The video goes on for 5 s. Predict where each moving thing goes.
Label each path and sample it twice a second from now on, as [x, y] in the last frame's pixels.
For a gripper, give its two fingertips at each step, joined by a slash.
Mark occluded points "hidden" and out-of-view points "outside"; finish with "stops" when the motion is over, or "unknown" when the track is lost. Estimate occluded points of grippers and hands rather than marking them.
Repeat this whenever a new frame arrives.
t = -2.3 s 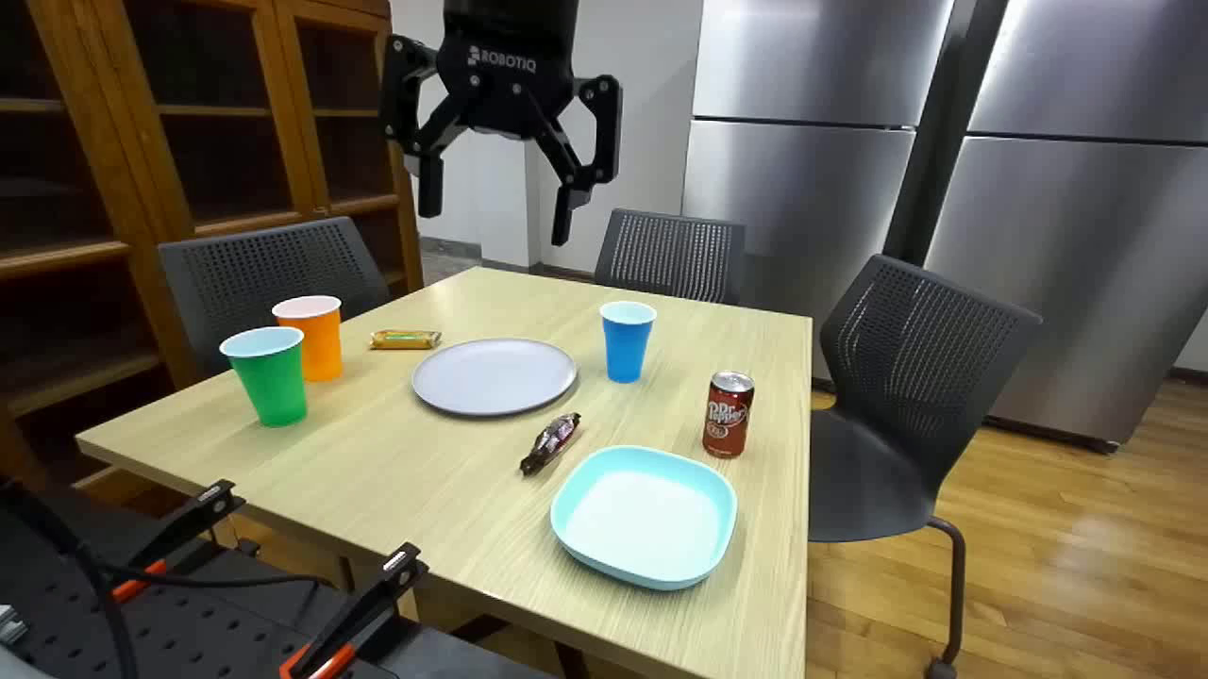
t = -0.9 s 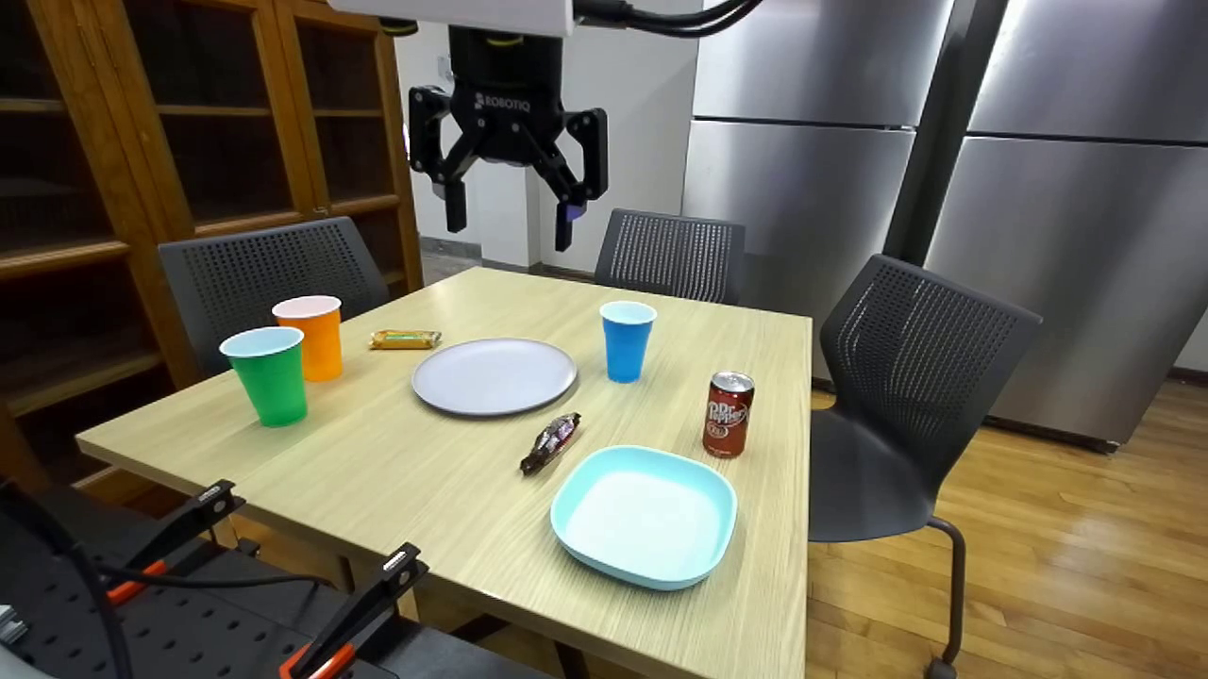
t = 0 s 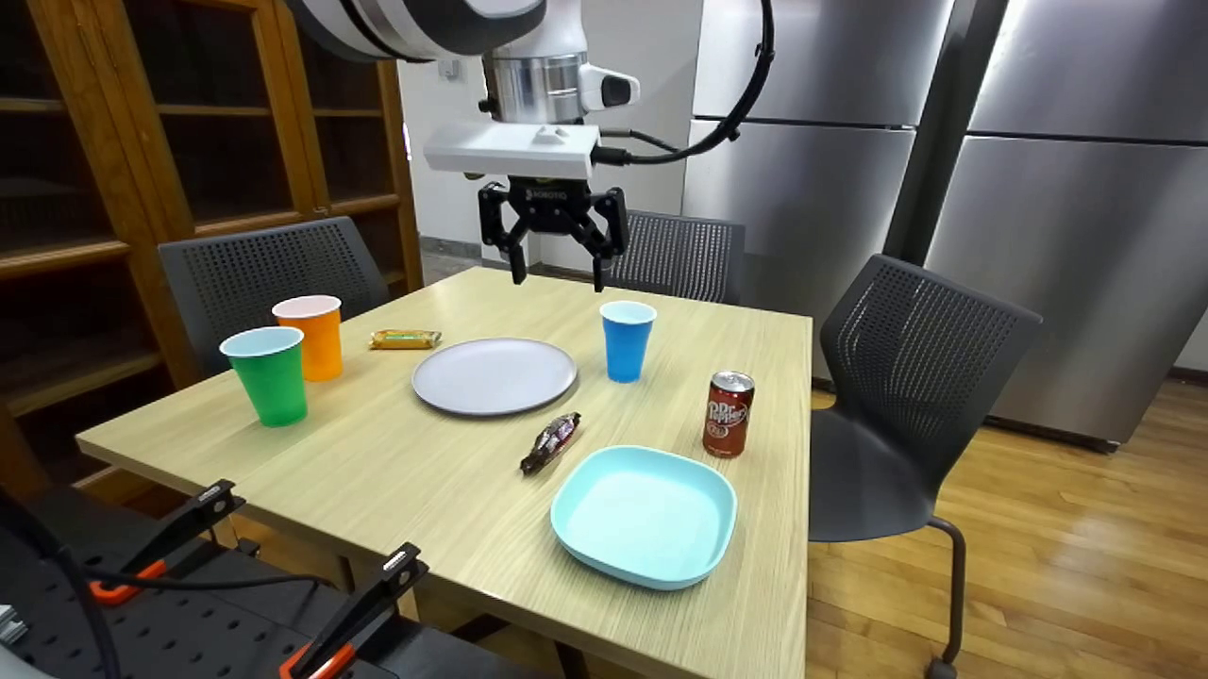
gripper: [599, 288]/[523, 283] [597, 329]/[531, 323] [601, 345]/[536, 339] [594, 358]/[529, 350] [577, 410]/[514, 399] [583, 430]/[523, 418] [586, 440]/[527, 427] [578, 446]/[539, 438] [572, 443]/[553, 439] [570, 433]/[553, 430] [557, 423]/[540, 419]

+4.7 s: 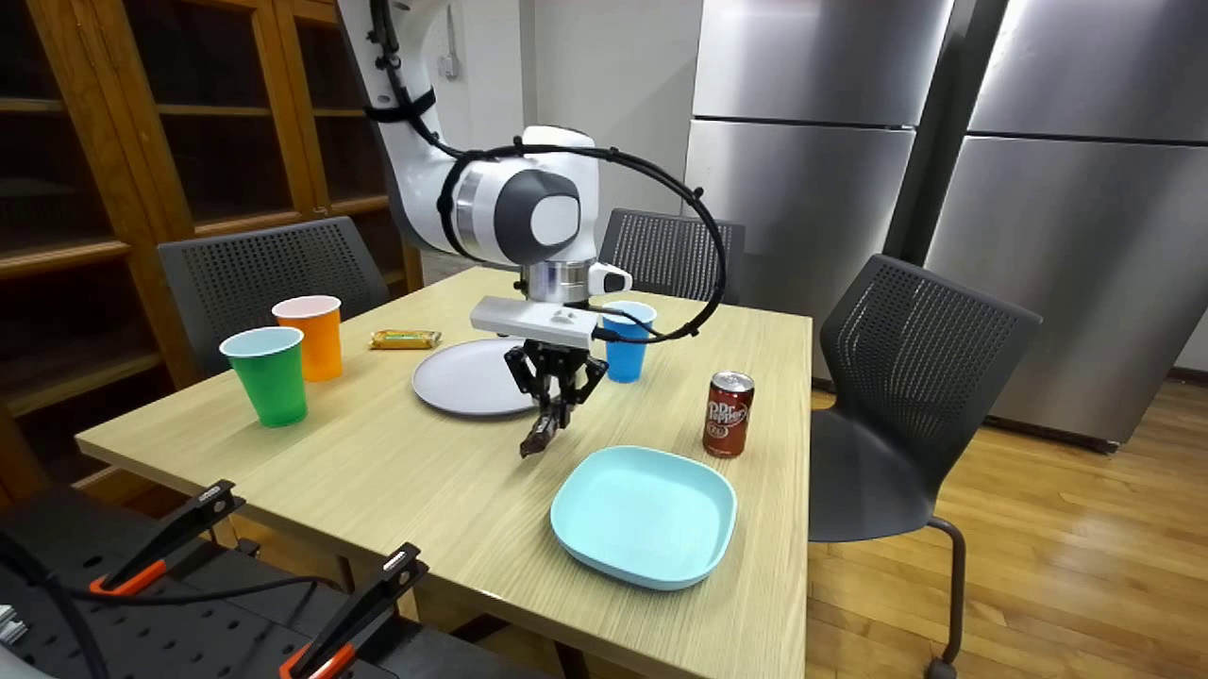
dark brown candy bar: [546, 426] [550, 421] [583, 426] [612, 449] [642, 471] [653, 493] [664, 512] [672, 519] stops
gripper: [564, 427]/[547, 424] [566, 422]/[549, 418] [603, 430]/[585, 424] [642, 450]/[623, 442] [664, 473]/[644, 466] [675, 490]/[655, 483] [689, 493]/[647, 481] [695, 452]/[619, 434] [652, 412]/[581, 393] [625, 383]/[562, 358] [624, 387]/[562, 361]

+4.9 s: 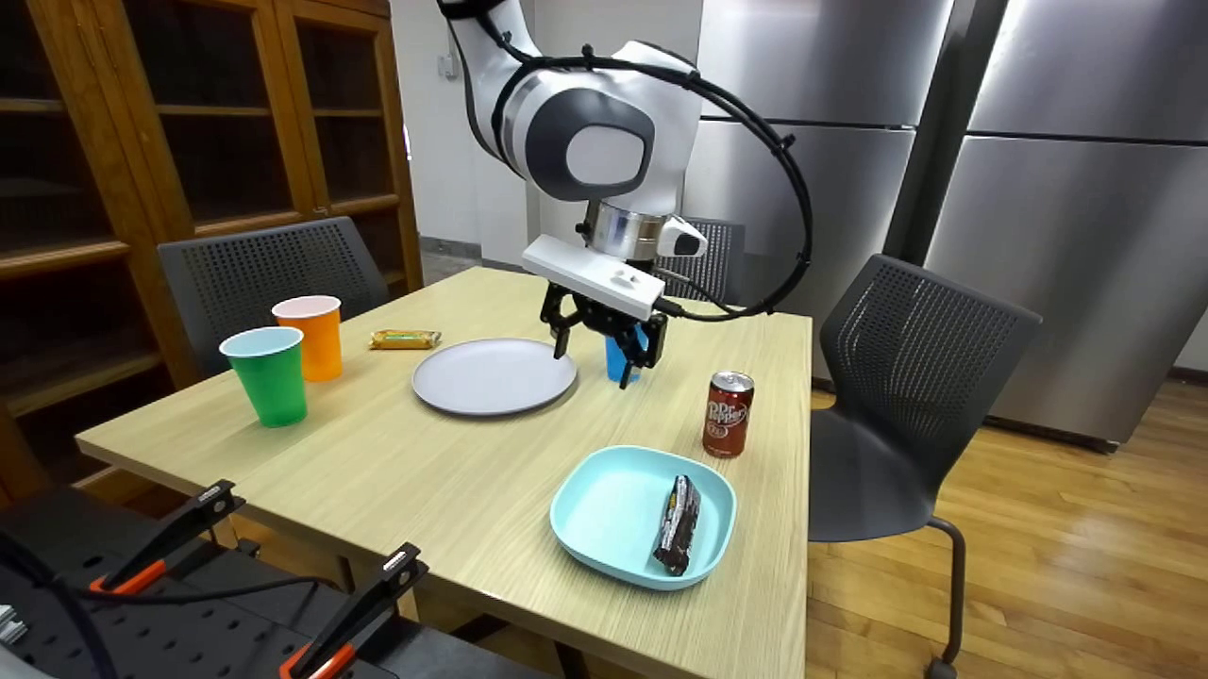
blue plastic cup: [627, 339] [627, 339] [627, 339] [627, 339] [627, 339] [627, 339] [627, 339] [623, 338] [616, 331] [608, 323] [585, 324]
gripper: [624, 386]/[561, 361] [607, 361]/[557, 329] [606, 321]/[567, 289] [633, 315]/[603, 283] [649, 330]/[624, 297] [653, 344]/[630, 311] [650, 360]/[628, 328] [642, 358]/[632, 344] [636, 351]/[636, 351] [630, 342]/[629, 341] [605, 331]/[605, 330]

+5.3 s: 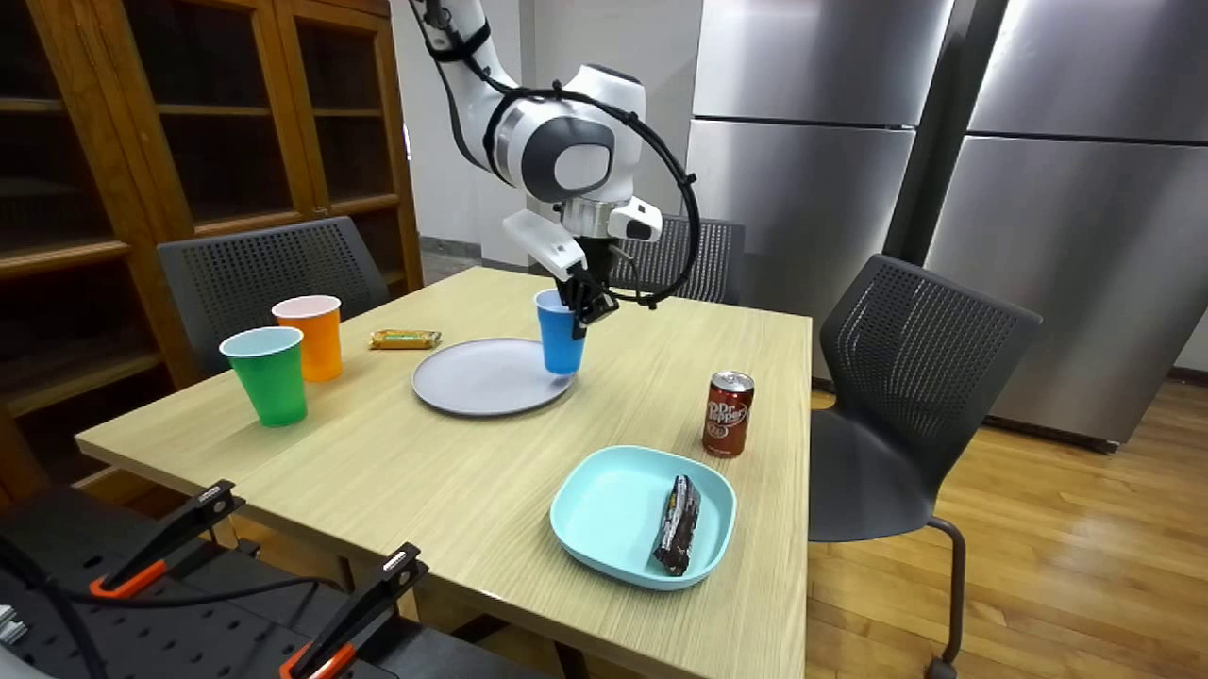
blue plastic cup: [561, 330] [526, 344] [517, 351] stops
gripper: [581, 339]/[580, 339] [544, 350]/[543, 350] [536, 355]/[536, 355] [546, 354]/[521, 340] [546, 338]/[496, 316] [527, 322]/[468, 304] [480, 330]/[416, 314] [470, 331]/[406, 315] [465, 332]/[401, 316] [403, 322]/[341, 306] [352, 315]/[291, 299]

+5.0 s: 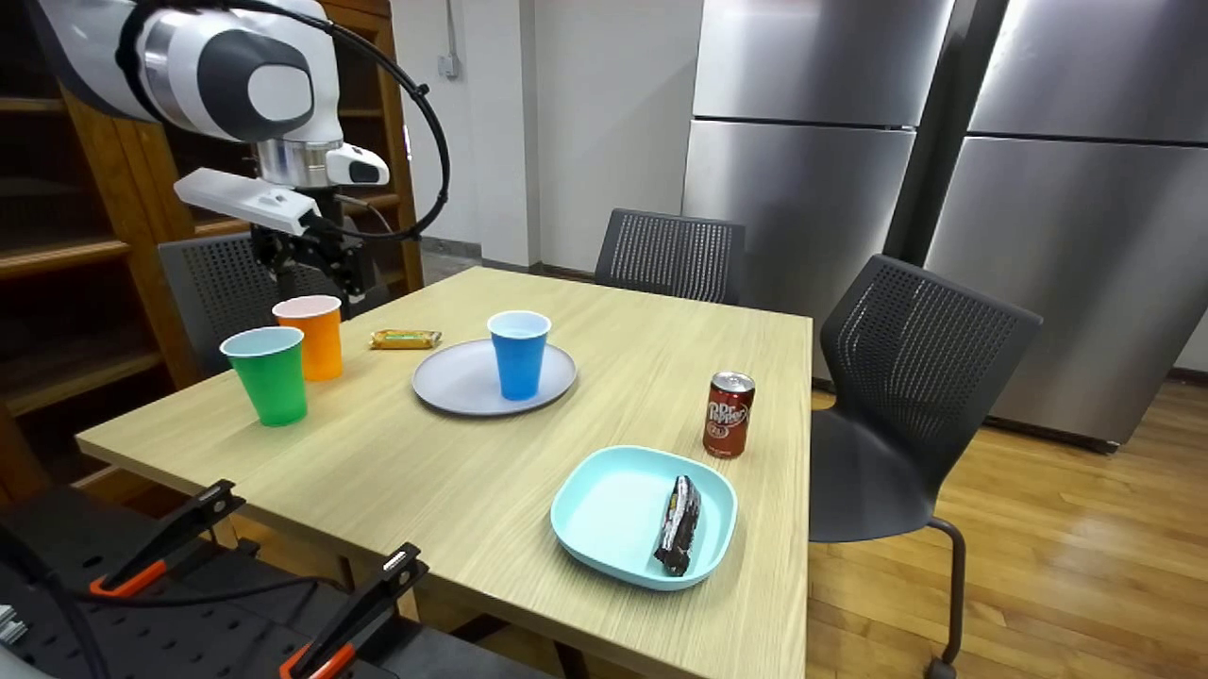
green plastic cup: [270, 373] [270, 373] [270, 373] [270, 373] [275, 372] [283, 364] [303, 342] [351, 319] [406, 310] [427, 306] [438, 301]
gripper: [352, 315]/[291, 299] [351, 330]/[293, 317] [343, 352]/[286, 340] [337, 364]/[286, 354] [319, 366]/[302, 363] [311, 360]/[309, 359] [327, 333]/[324, 333] [370, 311]/[368, 310] [425, 308]/[424, 307] [437, 304]/[436, 303] [446, 301]/[445, 299]

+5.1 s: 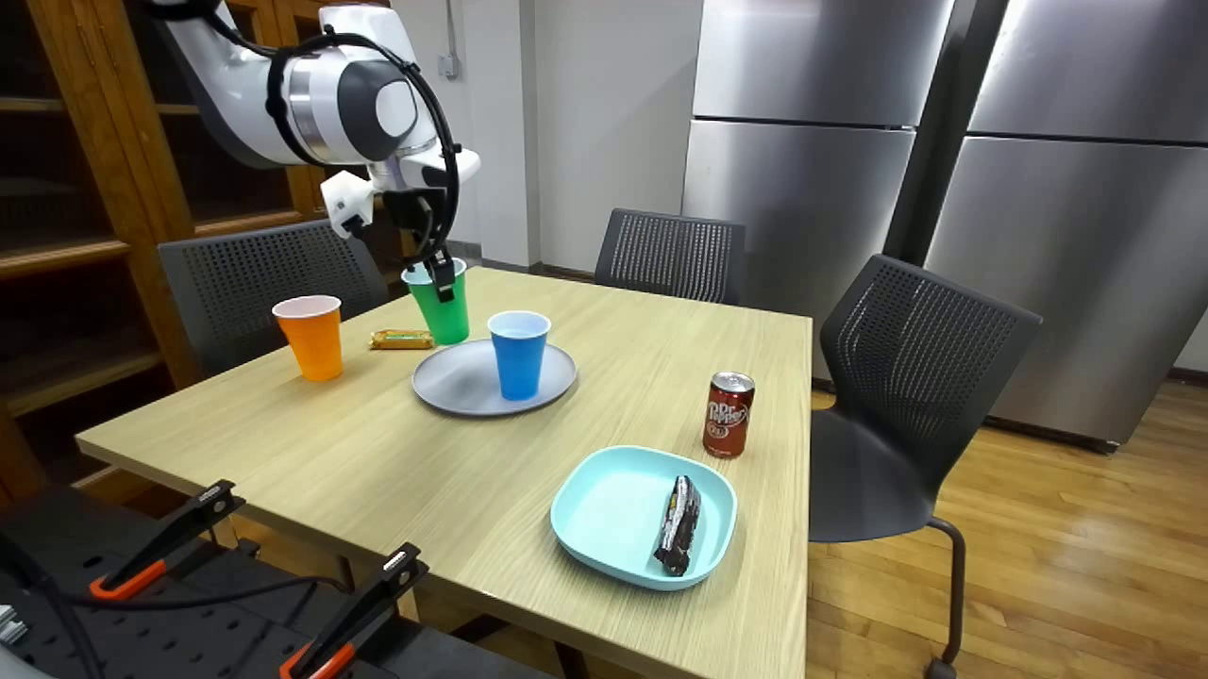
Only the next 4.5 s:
green plastic cup: [440, 300] [450, 304] [459, 309] [462, 319] [461, 326] stops
gripper: [448, 300]/[447, 299] [455, 304]/[454, 303] [462, 314]/[461, 312] [466, 322]/[466, 321] [463, 329]/[461, 321] [461, 330]/[454, 305] [447, 303]/[437, 272] [417, 293]/[398, 265] [372, 297]/[346, 270] [337, 308]/[307, 283]

